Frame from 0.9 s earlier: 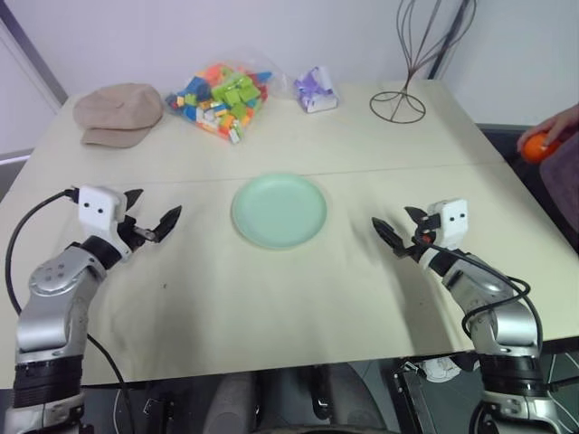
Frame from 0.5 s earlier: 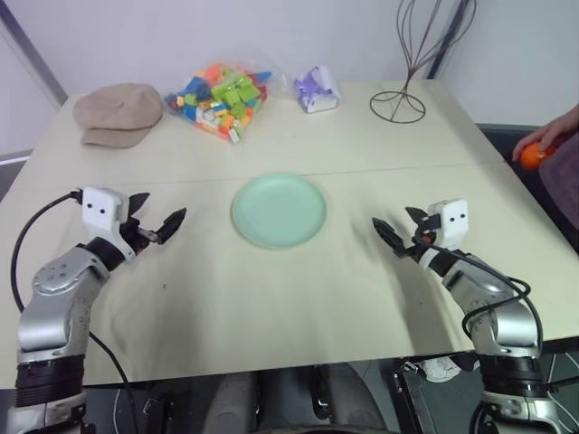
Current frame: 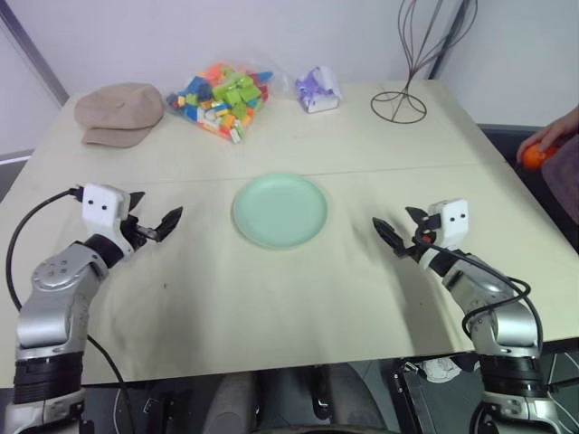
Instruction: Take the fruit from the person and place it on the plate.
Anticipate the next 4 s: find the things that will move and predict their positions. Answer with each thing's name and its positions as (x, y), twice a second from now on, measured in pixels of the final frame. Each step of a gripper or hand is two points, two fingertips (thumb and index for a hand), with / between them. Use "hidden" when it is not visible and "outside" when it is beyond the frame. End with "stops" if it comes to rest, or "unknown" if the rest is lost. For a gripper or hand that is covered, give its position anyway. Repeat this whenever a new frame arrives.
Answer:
orange fruit: (538, 155) (475, 131) (412, 107) (368, 126) (366, 124) (374, 115) (369, 122) (325, 164) (281, 205)
left gripper: (183, 206)/(145, 192) (185, 208)/(148, 193) (188, 209)/(151, 194) (189, 209)/(152, 194) (192, 205)/(155, 191) (190, 211)/(154, 197) (187, 211)/(150, 196) (192, 212)/(156, 197) (196, 212)/(161, 198)
right gripper: (373, 217)/(405, 207) (373, 217)/(405, 207) (373, 217)/(405, 207) (389, 163)/(422, 158) (368, 141)/(402, 132) (349, 129)/(380, 115) (346, 134)/(372, 121) (308, 176)/(329, 158) (270, 218)/(286, 195)
human hand: (540, 150)/(518, 163) (479, 116)/(446, 132) (417, 82)/(375, 102) (371, 100)/(332, 125) (372, 95)/(327, 125) (380, 86)/(332, 119) (400, 86)/(351, 122) (475, 122)/(440, 137) (549, 158)/(530, 152)

